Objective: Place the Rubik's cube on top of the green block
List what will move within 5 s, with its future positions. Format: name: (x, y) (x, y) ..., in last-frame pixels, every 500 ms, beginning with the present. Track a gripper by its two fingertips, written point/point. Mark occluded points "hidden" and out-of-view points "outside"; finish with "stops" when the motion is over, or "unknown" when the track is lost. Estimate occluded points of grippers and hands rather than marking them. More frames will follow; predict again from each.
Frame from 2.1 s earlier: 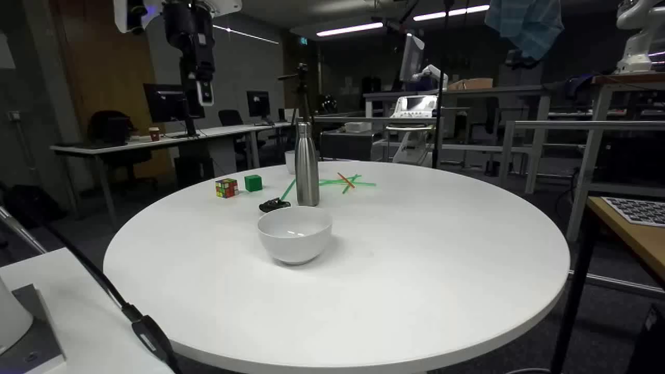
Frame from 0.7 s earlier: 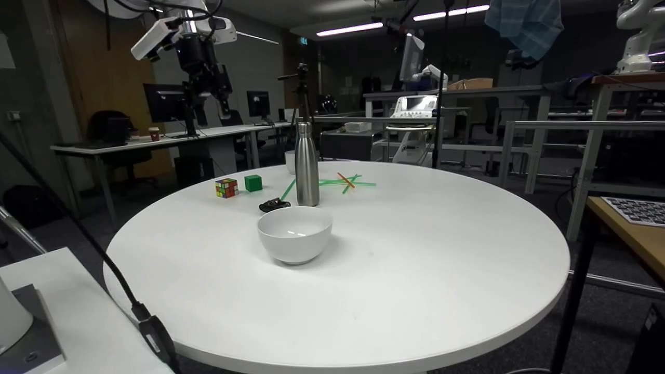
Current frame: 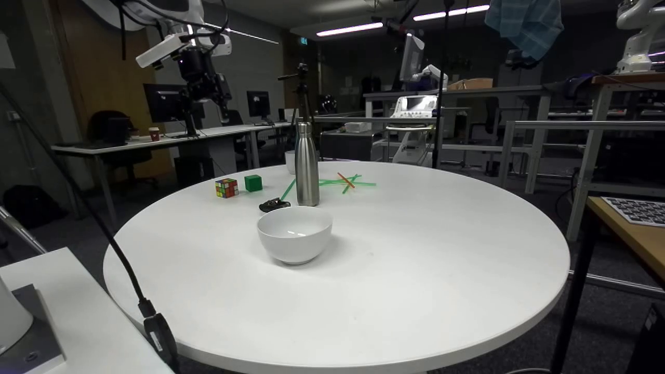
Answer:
gripper: (226, 122)/(202, 129) (233, 136)/(208, 141) (240, 145)/(215, 148) (239, 149)/(213, 150) (239, 162)/(214, 162) (241, 169)/(217, 168) (238, 164)/(218, 163) (229, 165)/(212, 164) (226, 170)/(209, 169) stops

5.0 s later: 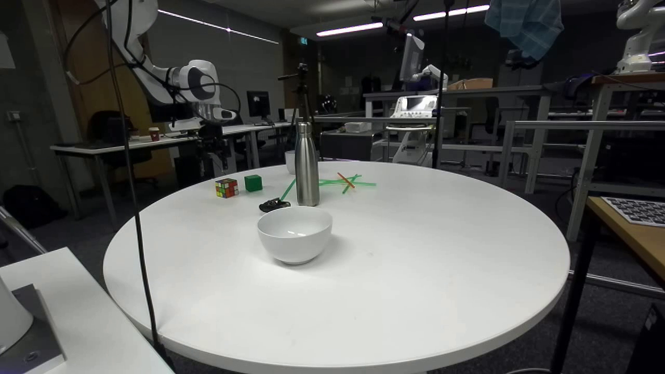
gripper: (226, 170)/(208, 170) (226, 170)/(208, 170) (226, 171)/(209, 171) (231, 171)/(214, 170) (235, 172)/(218, 170) (237, 173)/(220, 172) (239, 174)/(224, 172) (237, 178)/(224, 177) (236, 185)/(224, 183) stops

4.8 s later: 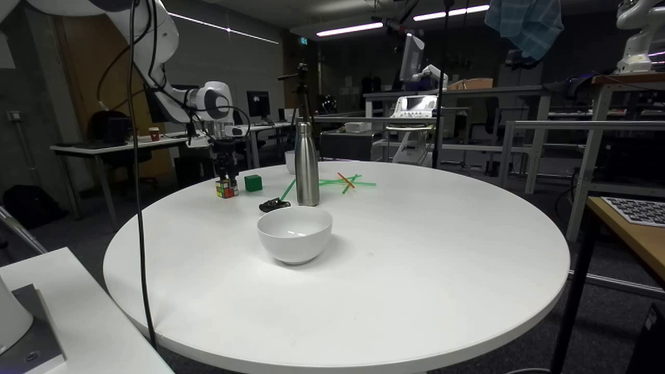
Rubik's cube: (226, 188) (227, 185) (229, 179) (233, 174) (237, 172) (241, 170) (243, 169) (244, 168) (245, 168) stops
gripper: (234, 187)/(226, 186) (234, 183)/(226, 182) (236, 177)/(228, 177) (241, 172)/(233, 172) (245, 169)/(237, 169) (250, 167)/(241, 168) (252, 165)/(243, 166) (252, 165)/(244, 166) (254, 165)/(245, 166) stops

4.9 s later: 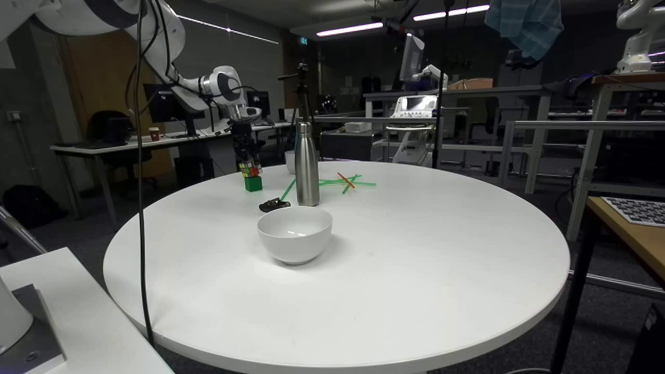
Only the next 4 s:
gripper: (257, 166)/(249, 167) (258, 166)/(250, 167) (260, 163)/(248, 165) (260, 160)/(248, 162) (258, 151)/(245, 153) (254, 135)/(240, 138) (249, 122)/(235, 127) (250, 115)/(236, 120) (250, 115)/(237, 121)

